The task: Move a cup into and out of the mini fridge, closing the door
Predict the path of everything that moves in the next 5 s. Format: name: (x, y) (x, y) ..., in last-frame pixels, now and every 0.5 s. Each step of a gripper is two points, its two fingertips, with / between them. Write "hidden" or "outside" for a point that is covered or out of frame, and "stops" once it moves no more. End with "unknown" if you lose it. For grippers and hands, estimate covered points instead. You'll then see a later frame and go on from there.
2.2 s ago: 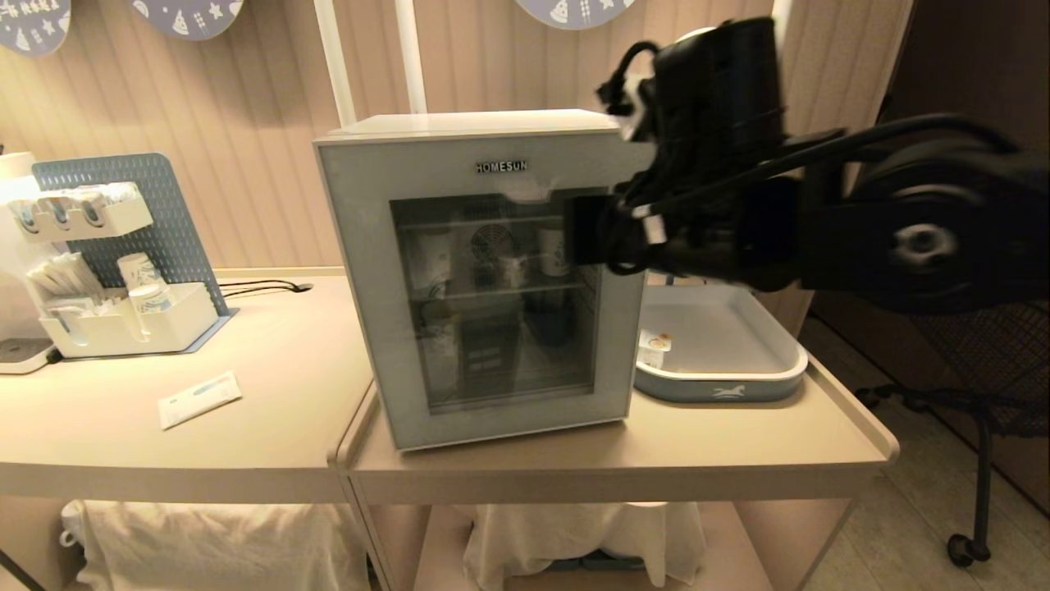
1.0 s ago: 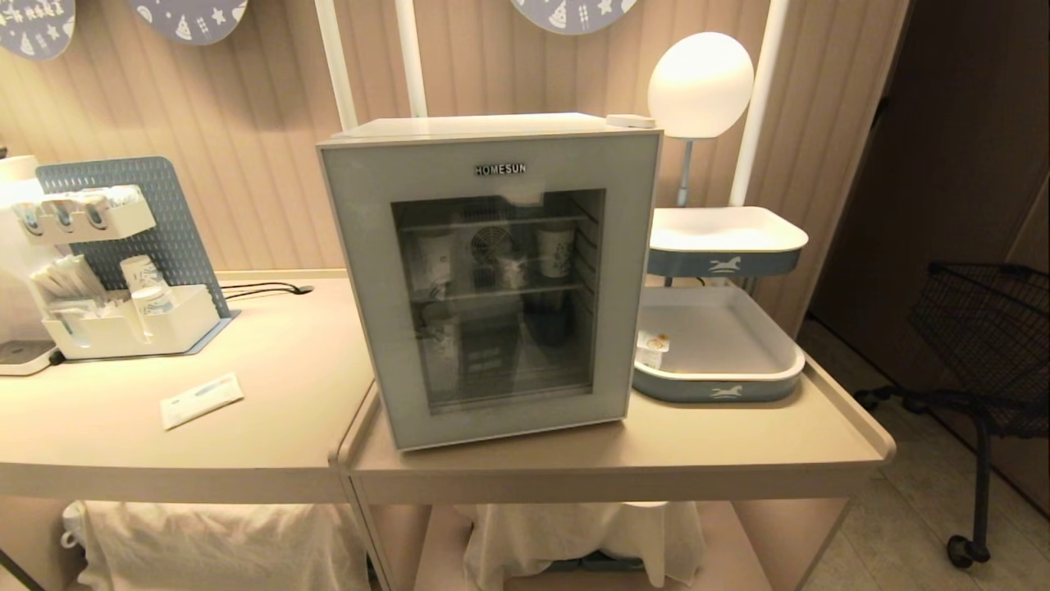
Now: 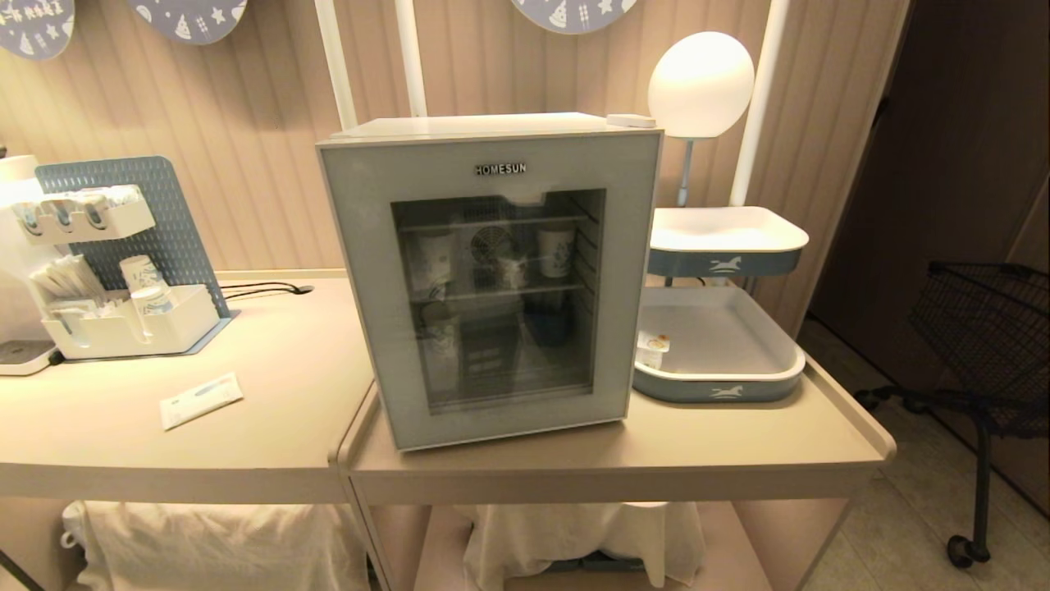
mini fridge glass door: (499, 287) (518, 289) (537, 290) (542, 297) stops
yogurt cup with foil lid: (512, 268) (526, 268) (541, 268) stops
glass fridge shelf: (495, 284) (510, 284) (525, 284) stops
robot's left gripper: outside outside outside outside outside outside (104, 315)/(106, 315) (291, 324)/(298, 322) (344, 347)/(358, 360) (384, 335)/(401, 356) (391, 334)/(410, 353)

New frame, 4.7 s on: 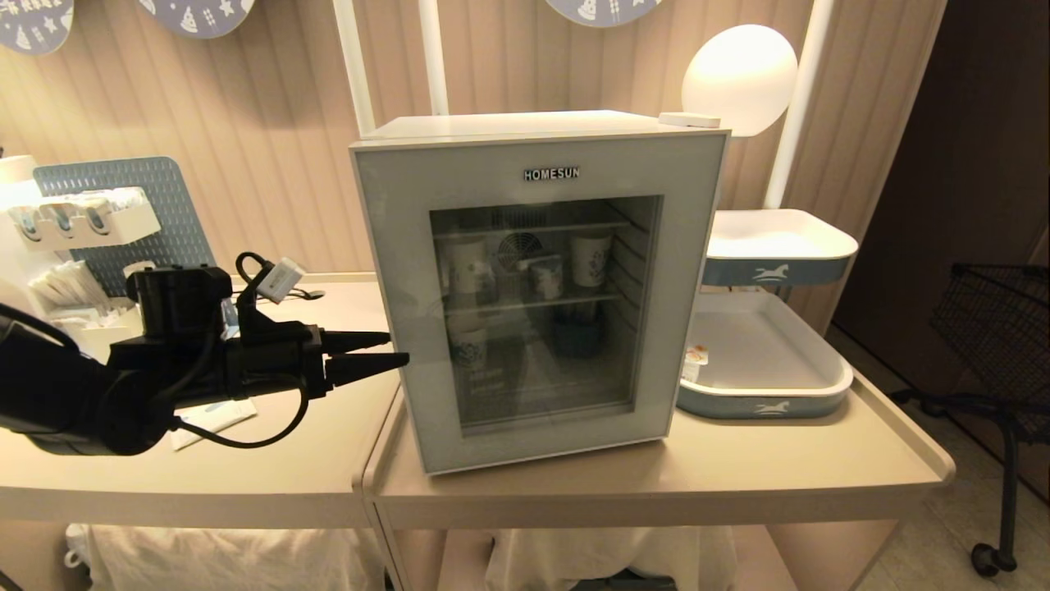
mini fridge glass door: (545, 302) (545, 302) (546, 315) (548, 329) (556, 344) (559, 350) (570, 355) (623, 375) (728, 391) (822, 392) (833, 392)
robot's left gripper: (385, 332)/(404, 353) (401, 337)/(419, 356) (414, 348)/(433, 372) (389, 372)/(398, 424) (337, 374)/(350, 418) (378, 371)/(381, 372) (457, 422)/(459, 423) (522, 470)/(523, 472) (657, 488)/(659, 491) (569, 447)/(571, 449) (348, 336)/(350, 337)

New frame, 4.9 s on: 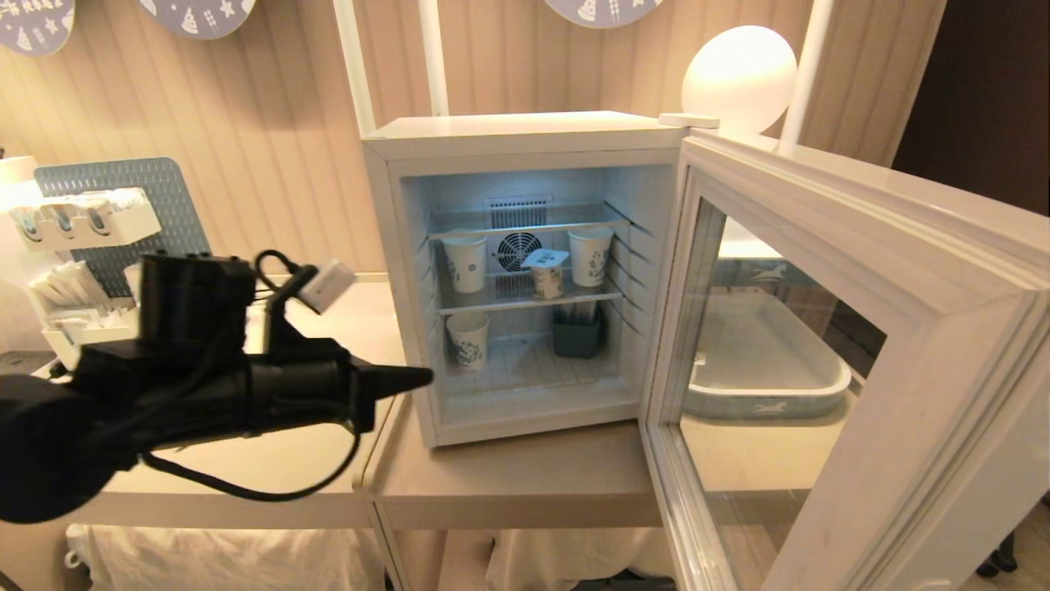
mini fridge glass door: (835, 392) (829, 392) (829, 392) (829, 392) (829, 392) (829, 392) (815, 384) (763, 350) (760, 330) (775, 315) (848, 313)
yogurt cup with foil lid: (546, 274) (546, 274) (546, 274) (546, 274) (546, 274) (546, 274) (546, 270) (543, 254) (557, 245) (579, 238) (627, 238)
glass fridge shelf: (527, 292) (527, 292) (527, 292) (527, 292) (527, 292) (527, 292) (527, 288) (527, 272) (540, 262) (561, 254) (609, 252)
robot's left gripper: (424, 369)/(425, 370) (57, 285)/(60, 284) outside outside outside outside outside stops

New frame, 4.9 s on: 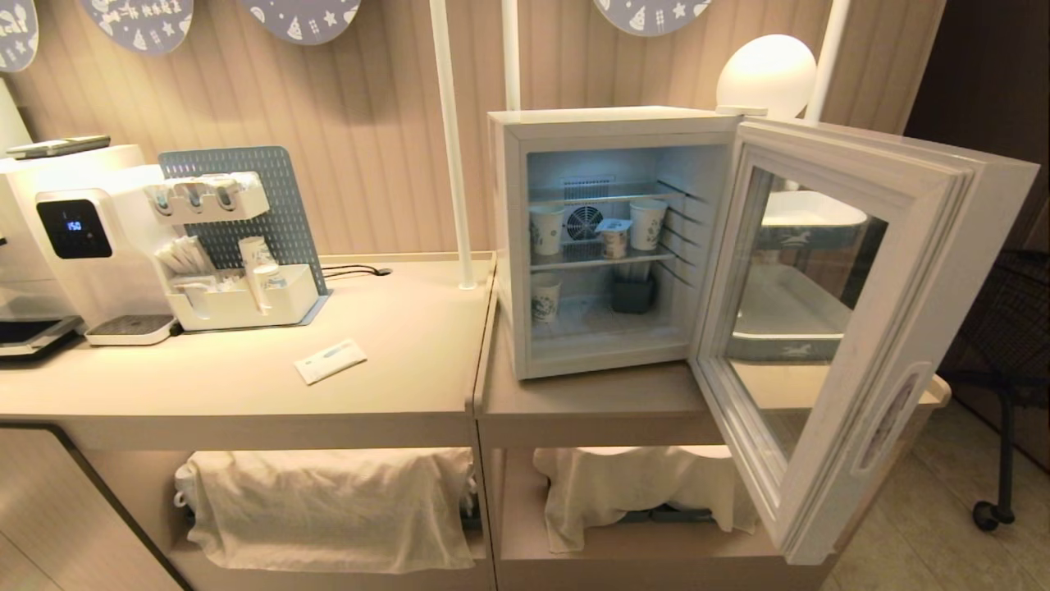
mini fridge glass door: (832, 314) (892, 313) (943, 310) (971, 323) (994, 350) (1011, 392) (1017, 424) stops
yogurt cup with foil lid: (614, 238) (664, 236) (713, 235) (739, 243) (763, 259) (798, 282) (822, 297) stops
glass fridge shelf: (596, 253) (645, 251) (693, 250) (718, 259) (742, 275) (778, 299) (802, 315) stops
robot's right gripper: outside outside outside outside outside outside outside outside (891, 361)/(893, 361) (815, 286)/(852, 286) (791, 299)/(853, 300)

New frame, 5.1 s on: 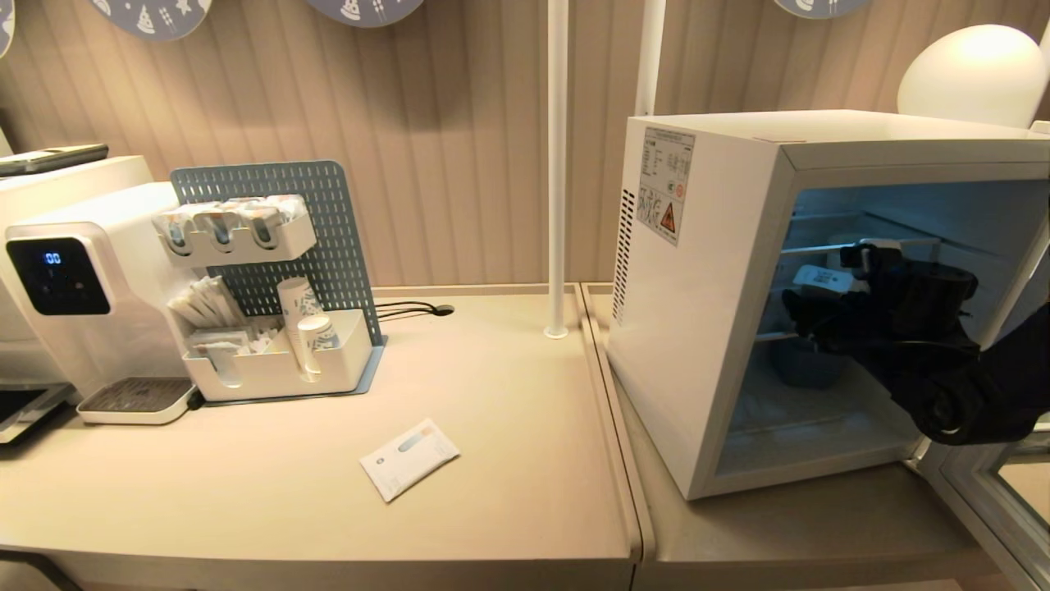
yogurt cup with foil lid: (822, 297) (818, 294) (820, 294) (841, 309) (856, 318) (847, 314) (855, 309) (880, 310) (943, 314) hidden hidden
glass fridge shelf: (802, 315) (802, 315) (803, 316) (811, 324) (822, 337) stops
robot's right gripper: (787, 297)/(851, 298) (771, 284)/(834, 285) (786, 304)/(815, 304) (807, 322)/(831, 322) (824, 319)/(850, 318) (812, 319)/(836, 318) (821, 309)/(846, 308) (838, 311)/(865, 310) (879, 315)/(910, 313) outside outside

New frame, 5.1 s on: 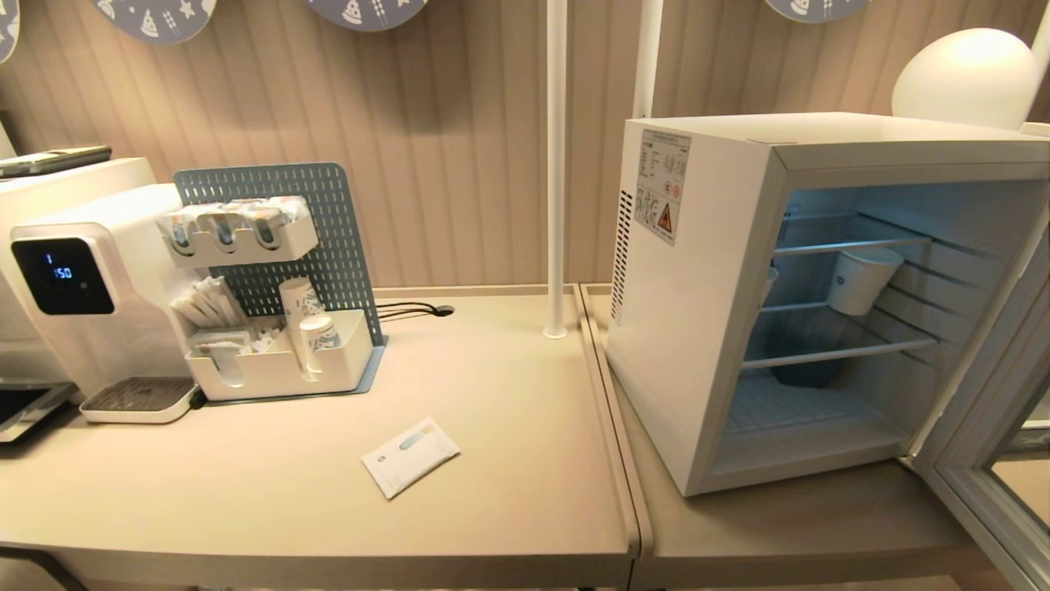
mini fridge glass door: (1017, 424) (1017, 424) (1017, 424) (1017, 424) (1017, 424) (1017, 424) (1017, 424) (1025, 432) (1034, 441) (1042, 450) hidden
glass fridge shelf: (822, 337) (822, 337) (822, 337) (822, 337) (822, 337) (822, 337) (822, 337) (869, 336) (924, 334) (977, 334) (1020, 341)

